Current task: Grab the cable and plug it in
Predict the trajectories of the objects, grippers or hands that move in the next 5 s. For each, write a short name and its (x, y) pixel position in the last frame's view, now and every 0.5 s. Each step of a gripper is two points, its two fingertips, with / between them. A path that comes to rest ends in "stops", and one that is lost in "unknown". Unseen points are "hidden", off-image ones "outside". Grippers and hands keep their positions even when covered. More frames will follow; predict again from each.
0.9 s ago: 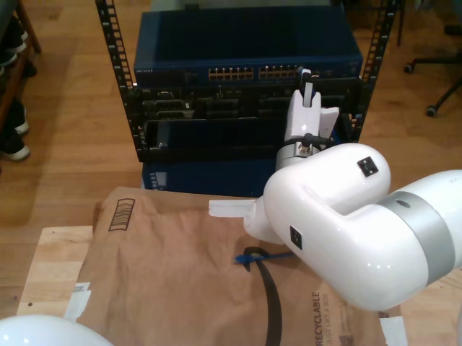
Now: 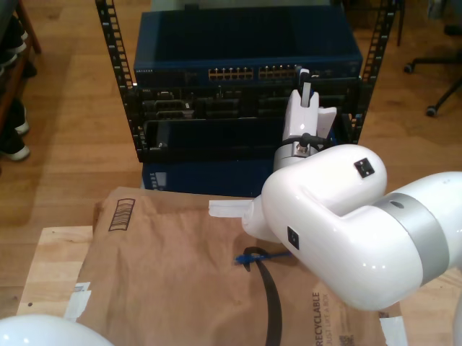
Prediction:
blue ethernet cable: (351, 180) (351, 180) (351, 180) (352, 180) (352, 181) (354, 183) (356, 185) stops
robot's right gripper: (303, 77)/(302, 81) (301, 77)/(301, 81) (301, 78)/(300, 81) (298, 75)/(297, 78) (297, 71)/(295, 79) (294, 79)/(293, 89) (302, 77)/(300, 91) (311, 108)/(310, 134) (346, 106)/(352, 143) (438, 123)/(454, 164) outside

